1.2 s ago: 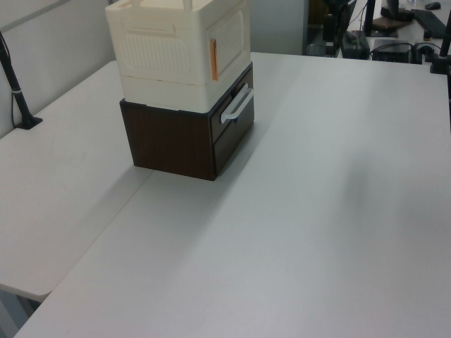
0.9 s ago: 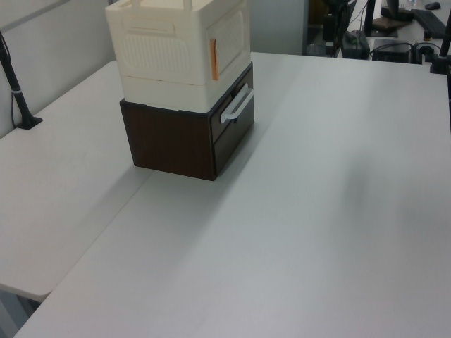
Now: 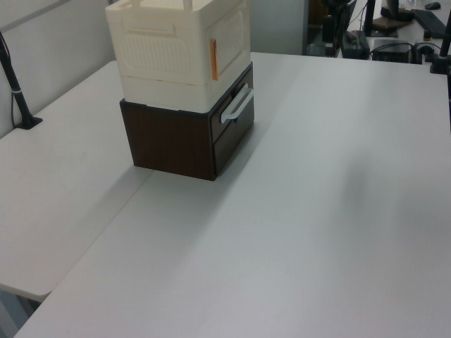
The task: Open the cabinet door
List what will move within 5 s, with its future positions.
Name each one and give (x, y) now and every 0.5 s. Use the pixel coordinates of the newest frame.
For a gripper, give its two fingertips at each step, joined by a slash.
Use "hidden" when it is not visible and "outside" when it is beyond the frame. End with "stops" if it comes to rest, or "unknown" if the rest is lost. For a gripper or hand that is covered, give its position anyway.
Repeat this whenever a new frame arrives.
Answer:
gripper: (339, 40)/(331, 56) (330, 44)/(322, 60) (301, 40)/(292, 54) (267, 31)/(258, 45) (234, 37)/(221, 48) (223, 38)/(211, 51) (221, 39)/(211, 51) (217, 43)/(210, 53) (216, 46)/(211, 53) (224, 59)/(221, 62) (226, 55)/(221, 62)

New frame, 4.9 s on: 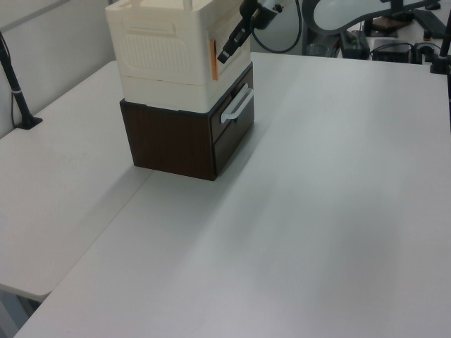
cream cabinet door with orange handle: (228, 42) (228, 42) (228, 42) (228, 42) (228, 42) (237, 44) (257, 43) (271, 41) (279, 38) (288, 32) (291, 23)
gripper: (225, 57)/(221, 62) (225, 54)/(219, 59) (220, 50)/(213, 56) (217, 53)/(213, 57) (216, 54)/(214, 56) (236, 55)/(234, 58) (290, 38)/(279, 52) outside/(283, 8) (275, 20)/(264, 35) (301, 17)/(292, 35) (304, 28)/(296, 44)

